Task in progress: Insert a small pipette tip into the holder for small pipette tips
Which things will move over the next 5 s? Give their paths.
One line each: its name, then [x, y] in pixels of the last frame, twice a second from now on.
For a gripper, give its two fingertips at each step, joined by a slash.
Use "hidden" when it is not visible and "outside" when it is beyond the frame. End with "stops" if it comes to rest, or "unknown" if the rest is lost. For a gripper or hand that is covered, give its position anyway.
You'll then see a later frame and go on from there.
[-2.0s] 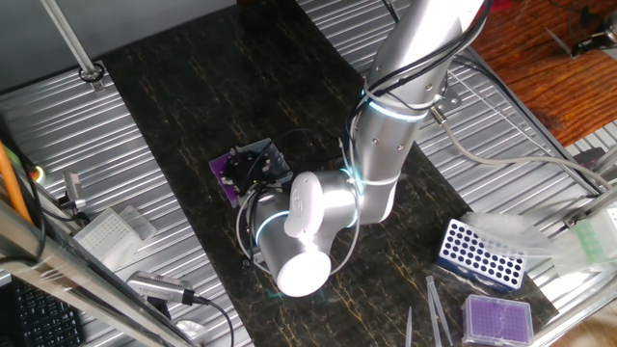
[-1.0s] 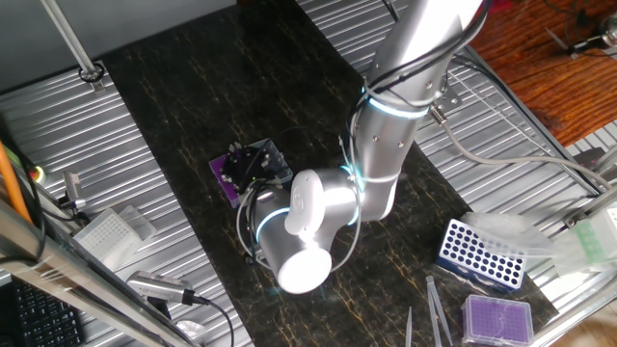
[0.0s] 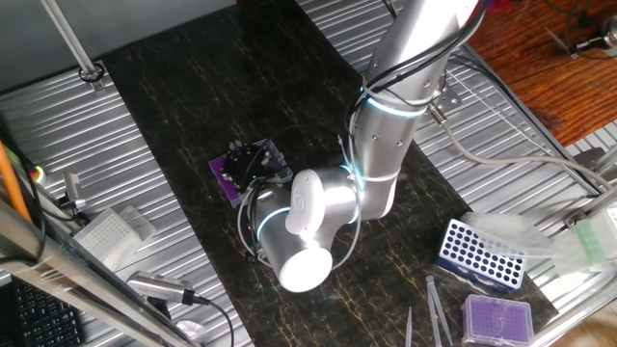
gripper: [233, 145]/[232, 145] [233, 147]/[232, 147] [232, 147]/[231, 147] [233, 147]/[232, 147] [233, 145]/[232, 145] [233, 145]/[232, 146] [233, 146]/[232, 146] [234, 145]/[231, 146] [243, 139]/[226, 147] [240, 137]/[230, 140] [235, 128]/[234, 128]

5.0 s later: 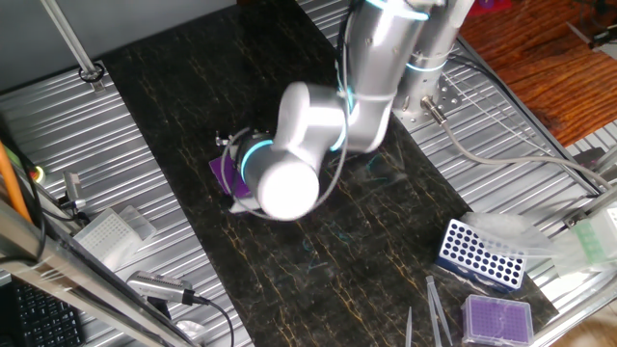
gripper: [233, 128]/[233, 128] [229, 124]/[229, 124] [227, 124]/[227, 124] [226, 126]/[226, 126] [227, 127]/[227, 127] [226, 127]/[226, 127] [226, 128]/[226, 128] [225, 131]/[225, 131] [225, 135]/[225, 135] [225, 136]/[225, 136] [221, 140]/[221, 140]

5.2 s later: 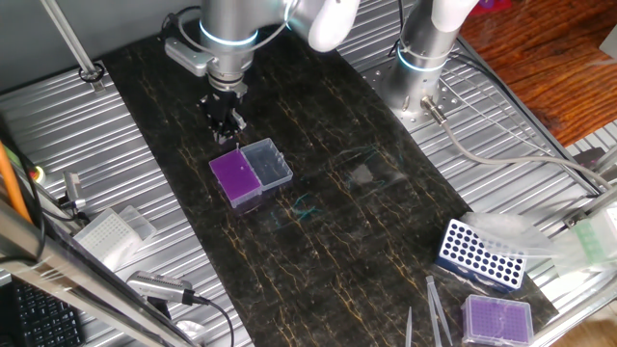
small clear pipette tip: [237, 147] [237, 147] [237, 147] [237, 147] [237, 147] [237, 147] [237, 147] [238, 151] [240, 164] stops
gripper: [220, 142]/[220, 141] [224, 144]/[217, 140] [225, 149]/[219, 144] [230, 149]/[224, 145] [234, 149]/[228, 144] [236, 148]/[230, 144] [237, 147]/[233, 144] [235, 146]/[235, 146] [237, 148]/[232, 144] [236, 148]/[230, 144] [229, 147]/[229, 147]

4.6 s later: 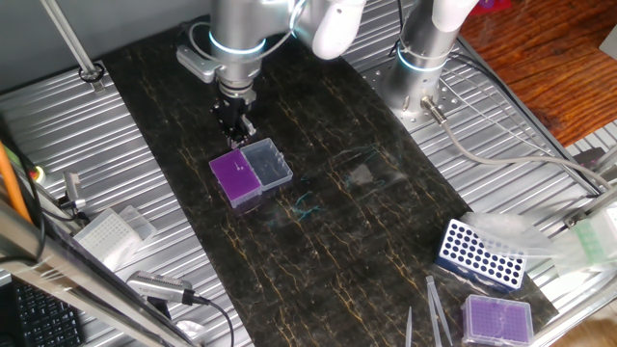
gripper: [235, 147]/[231, 144] [229, 147]/[229, 147] [232, 152]/[232, 152] [235, 160]/[232, 158] [235, 162]/[234, 161] stops

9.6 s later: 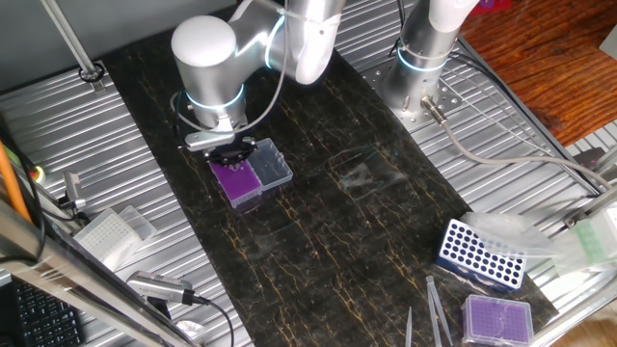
small clear pipette tip: [235, 168] [234, 168] [233, 168] [231, 169] [264, 217] [271, 227] stops
gripper: [234, 167]/[234, 168] [234, 167]/[234, 167] [234, 167]/[234, 167] [231, 169]/[231, 169] [229, 170]/[229, 170] [230, 169]/[230, 169] [229, 169]/[229, 169] [228, 170]/[228, 170] [226, 173]/[226, 173] [229, 178]/[229, 178] [227, 183]/[227, 183]

